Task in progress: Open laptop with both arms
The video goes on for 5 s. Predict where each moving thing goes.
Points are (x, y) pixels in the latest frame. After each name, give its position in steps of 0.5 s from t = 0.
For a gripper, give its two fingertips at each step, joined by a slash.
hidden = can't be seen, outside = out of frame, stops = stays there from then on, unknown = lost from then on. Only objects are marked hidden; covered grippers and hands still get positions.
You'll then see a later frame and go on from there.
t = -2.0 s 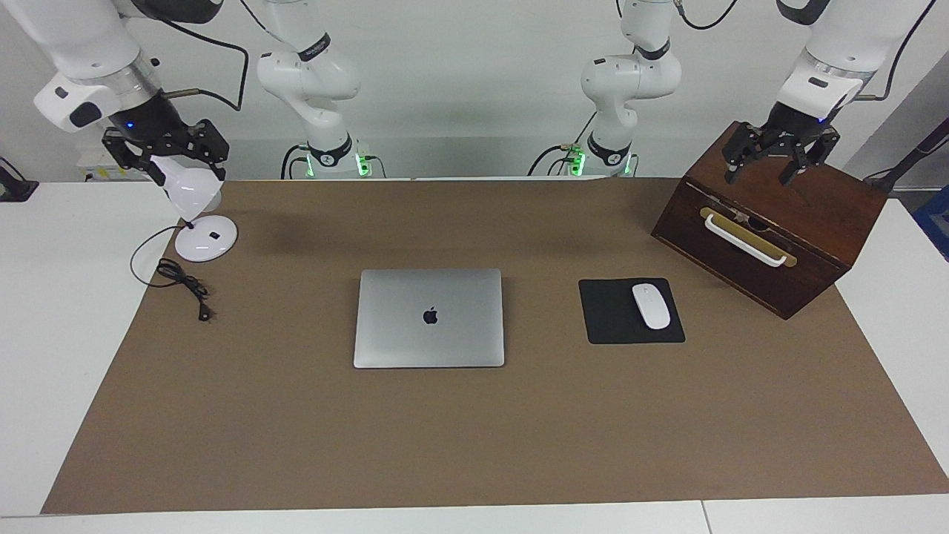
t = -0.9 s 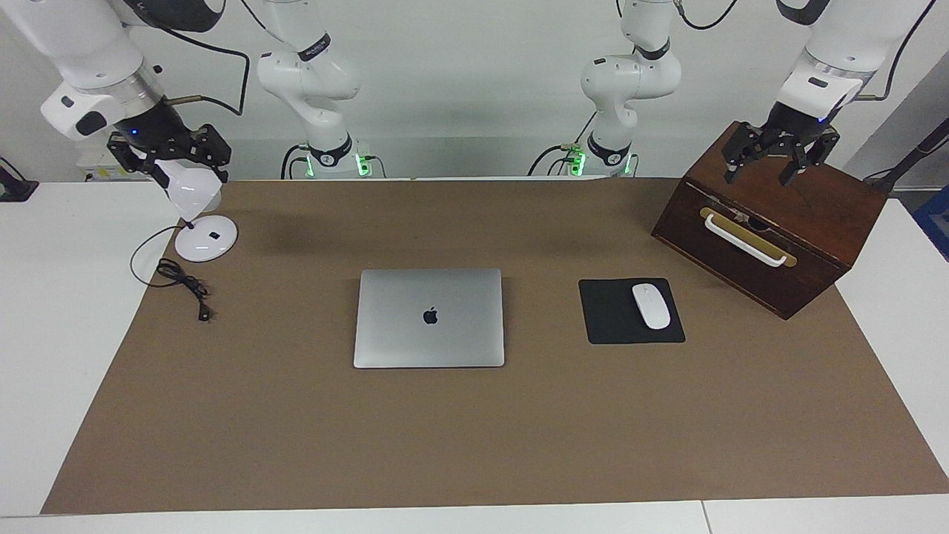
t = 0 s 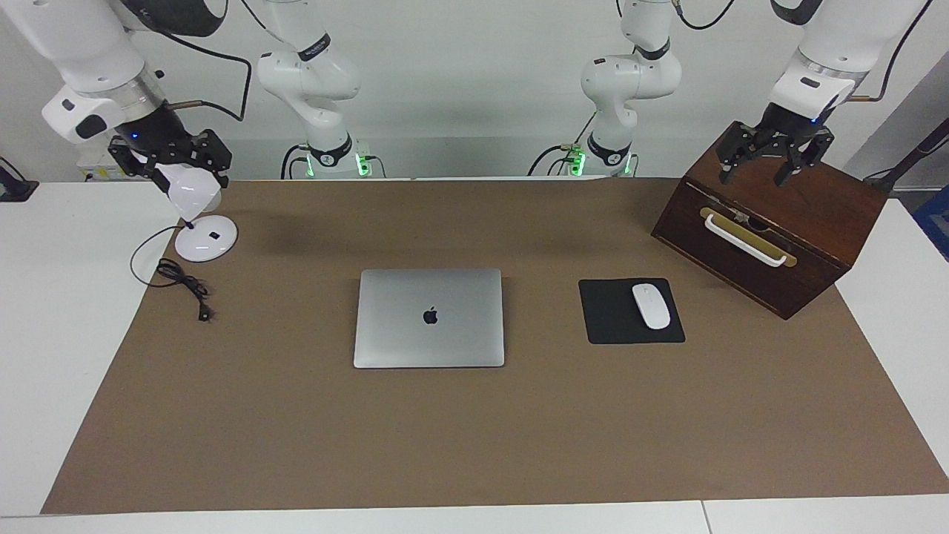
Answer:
robot's left gripper: (727, 180)/(777, 181) (727, 180)/(778, 181) (743, 187)/(760, 188) (757, 192)/(758, 192) (726, 205)/(727, 205) (679, 223)/(679, 223) (629, 238)/(630, 238) (596, 250)/(596, 250) (557, 266)/(557, 266) (525, 263)/(525, 263) (502, 261)/(502, 261)
robot's right gripper: (169, 188)/(223, 184) (212, 193)/(257, 193) (302, 214)/(332, 220) (346, 228)/(364, 240) (369, 223)/(381, 236) (398, 226)/(407, 238) (408, 235)/(416, 248) (407, 238)/(416, 251) (403, 247)/(411, 261) (393, 258)/(402, 271) (394, 267)/(404, 280)

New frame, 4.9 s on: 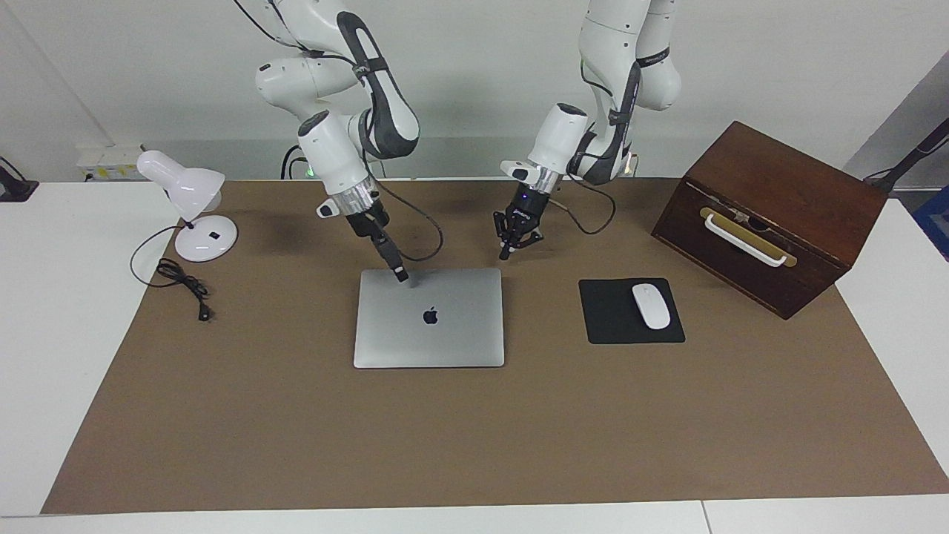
robot's left gripper: (502, 261)/(503, 261) (500, 265)/(500, 265) (495, 275)/(495, 276) (492, 282)/(492, 282) stops
robot's right gripper: (394, 265)/(404, 279) (392, 271)/(402, 285) (394, 272)/(404, 286) (396, 272)/(406, 286) (398, 273)/(408, 286) (406, 273)/(417, 285) (416, 271)/(427, 283) (419, 271)/(431, 282) (423, 273)/(434, 284) (437, 278)/(448, 287) (444, 285)/(454, 294)

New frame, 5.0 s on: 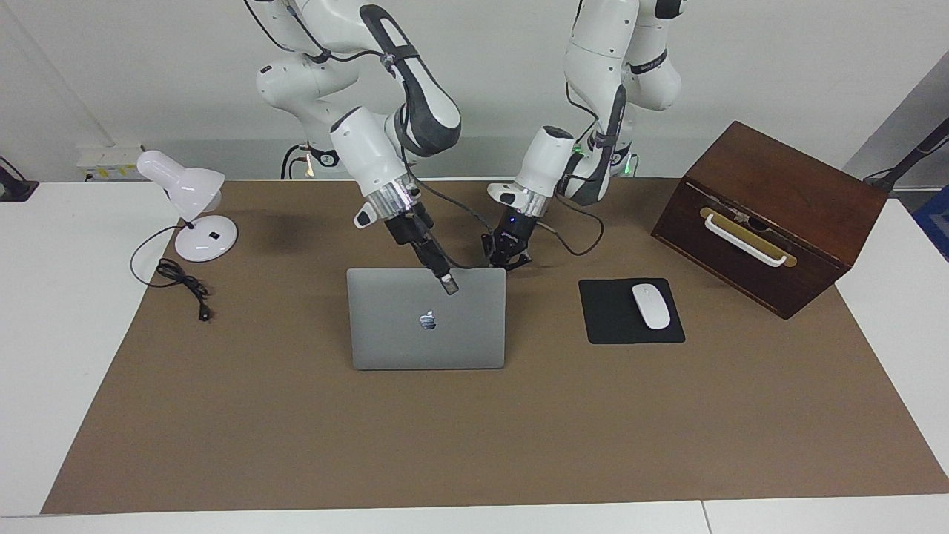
robot's left gripper: (491, 283)/(492, 283) (491, 283)/(492, 283) (491, 283)/(492, 283) (491, 283)/(492, 283) (491, 283)/(492, 283) (491, 283)/(492, 283) (492, 283)/(492, 283) (494, 281)/(494, 281) (498, 275)/(498, 275) (513, 270)/(513, 270) (542, 264)/(542, 264)
robot's right gripper: (444, 285)/(454, 293) (438, 300)/(444, 309) (434, 317)/(439, 327) (435, 330)/(440, 340) (437, 330)/(441, 339) (452, 299)/(458, 299) (441, 243)/(458, 209) (367, 247)/(407, 208) (272, 224)/(323, 199) (200, 173)/(256, 165) (172, 165)/(223, 164)

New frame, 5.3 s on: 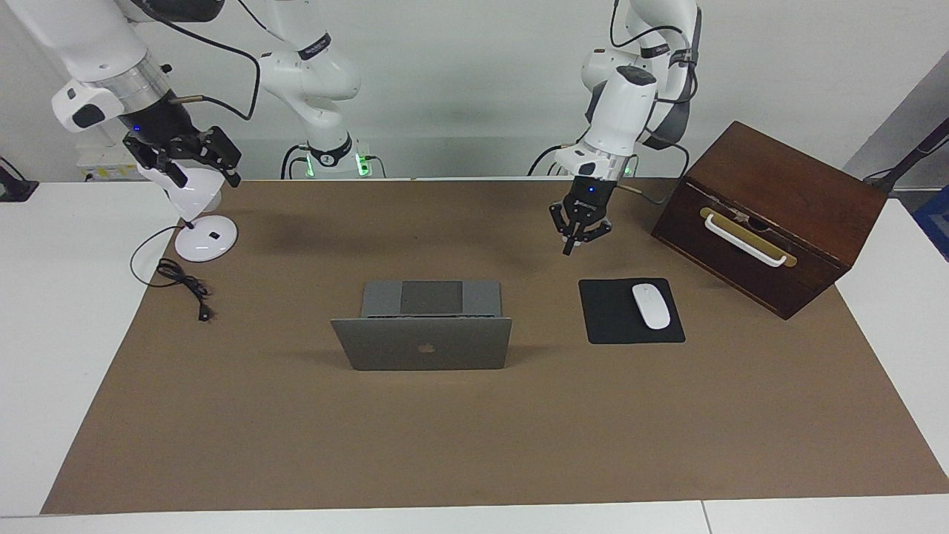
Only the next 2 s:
robot's left gripper: (568, 254)/(568, 254) (631, 223)/(631, 223) (677, 206)/(704, 213) (721, 189)/(771, 194) (738, 178)/(790, 180)

